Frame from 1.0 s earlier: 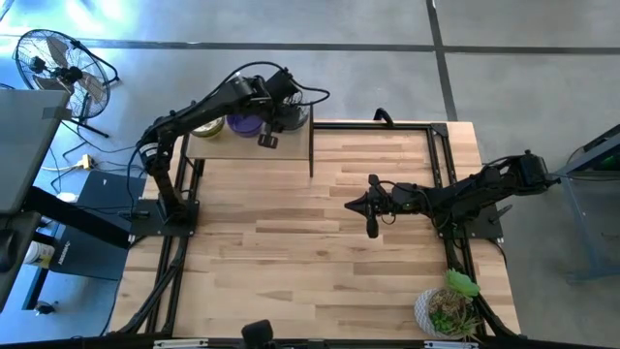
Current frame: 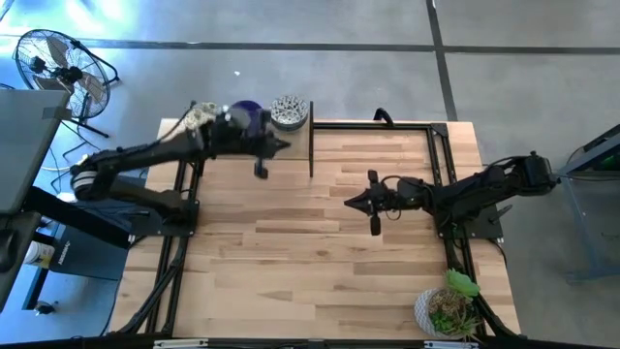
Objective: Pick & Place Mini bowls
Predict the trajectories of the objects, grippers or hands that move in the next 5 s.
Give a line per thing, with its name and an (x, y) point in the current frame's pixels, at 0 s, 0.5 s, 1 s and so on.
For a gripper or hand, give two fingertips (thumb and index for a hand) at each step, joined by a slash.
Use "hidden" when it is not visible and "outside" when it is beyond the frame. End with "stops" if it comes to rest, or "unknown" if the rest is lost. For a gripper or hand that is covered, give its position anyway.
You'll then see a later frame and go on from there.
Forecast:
human hand: outside outside outside outside outside outside outside (18, 264)/(12, 251) (20, 260)/(13, 248) (23, 255)/(16, 243) (26, 249)/(19, 238)
robot's left gripper: (292, 142)/(292, 142) (277, 168)/(277, 168) (260, 178)/(260, 178) (242, 175)/(242, 175) stops
robot's right gripper: (344, 203)/(344, 203) (359, 183)/(359, 183) (376, 182)/(376, 182) (386, 184)/(386, 184) (391, 180)/(391, 179) (392, 175)/(392, 175) stops

